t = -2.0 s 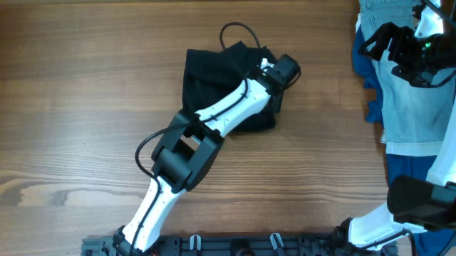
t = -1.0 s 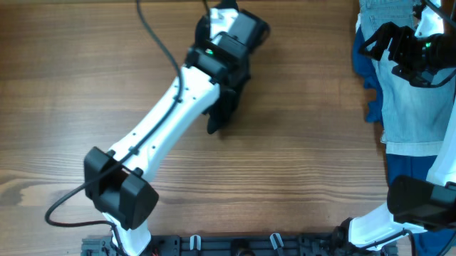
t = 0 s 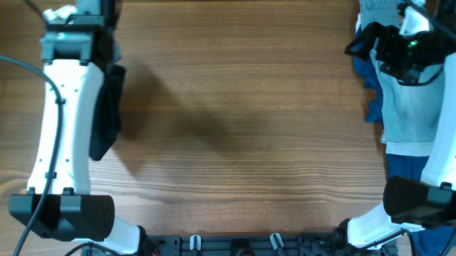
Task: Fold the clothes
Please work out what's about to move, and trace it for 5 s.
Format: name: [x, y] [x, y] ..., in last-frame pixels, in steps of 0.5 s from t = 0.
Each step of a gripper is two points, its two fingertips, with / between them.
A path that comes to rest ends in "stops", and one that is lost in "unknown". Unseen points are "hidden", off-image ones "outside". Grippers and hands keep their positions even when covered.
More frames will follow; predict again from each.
folded black garment: [95, 107] [38, 128] [31, 117] [36, 129] [34, 122] [42, 90] [45, 70] [48, 65] stops
robot's left gripper: [84, 62]/[84, 62] [6, 106]/[6, 105] outside outside outside [40, 69]/[40, 69] [32, 38]/[32, 37] [35, 58]/[50, 29] [65, 58]/[65, 58] [51, 88]/[51, 88] [50, 105]/[57, 92]
robot's right gripper: [347, 50]/[380, 66] [307, 59]/[343, 67] [298, 62]/[333, 69] [286, 67]/[319, 73] [283, 66]/[316, 72] [260, 81]/[294, 82] [249, 91]/[283, 89] stops

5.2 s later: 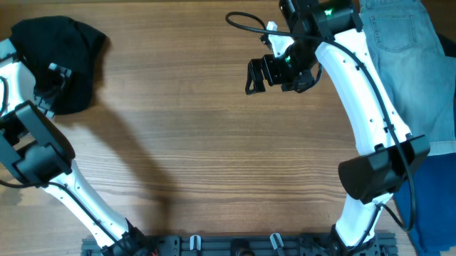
robot's left gripper: [54, 109]/[69, 81] [61, 79]/[61, 79] [71, 49]/[72, 49] [82, 89]/[93, 81] [72, 136]/[113, 109] [53, 115]/[101, 92] outside/[6, 90] outside/[36, 192] [65, 127]/[117, 123] [101, 133]/[141, 130] [106, 138]/[145, 135]
robot's right gripper: [248, 91]/[282, 88] [249, 92]/[282, 87] [281, 64]/[315, 64] [304, 39]/[342, 38] stops

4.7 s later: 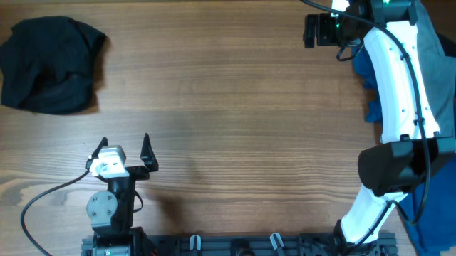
robot's right gripper: [305, 37]/[343, 36] [305, 37]/[343, 36] [305, 37]/[343, 36] outside [368, 46]/[428, 43] [335, 120]/[374, 122] [321, 134]/[351, 139] [322, 133]/[360, 132] stops

